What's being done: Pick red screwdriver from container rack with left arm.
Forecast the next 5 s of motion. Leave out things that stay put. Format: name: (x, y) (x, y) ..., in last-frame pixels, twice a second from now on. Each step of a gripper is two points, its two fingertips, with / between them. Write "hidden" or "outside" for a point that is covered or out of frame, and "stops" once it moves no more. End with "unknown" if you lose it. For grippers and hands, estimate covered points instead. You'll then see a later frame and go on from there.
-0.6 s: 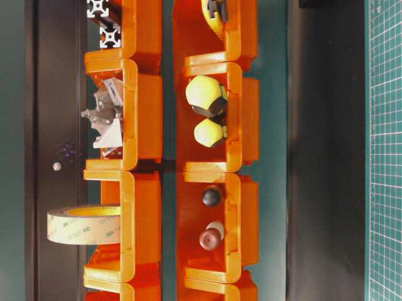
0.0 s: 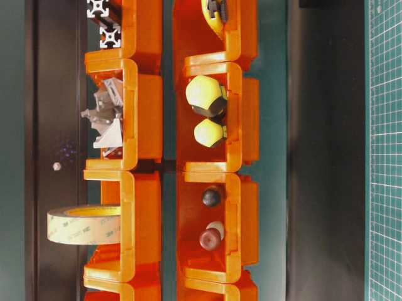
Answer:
red and white screwdriver: (214, 233) (214, 233) (214, 233) (214, 233) (214, 233) (214, 233) (214, 233) (213, 232) (172, 234) (104, 240) (92, 287)
black gripper: outside outside (83, 253)/(88, 256) (161, 251)/(164, 253) (189, 244)/(208, 251) (188, 236)/(231, 250) (190, 231)/(238, 246) (196, 231)/(230, 240) (150, 239)/(169, 247) (63, 251)/(79, 263) outside

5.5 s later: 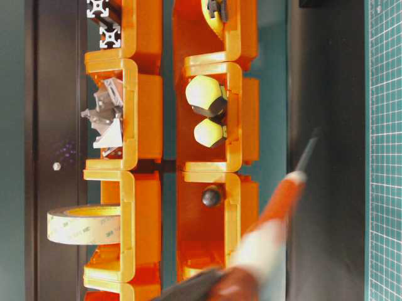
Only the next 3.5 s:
red and white screwdriver: (263, 243) (312, 183) (338, 160) (400, 133) (397, 107) stops
black gripper: (220, 271)/(265, 297) (281, 195)/(316, 218) (299, 176)/(340, 204) (305, 183)/(376, 234) (232, 222)/(297, 257) outside outside outside

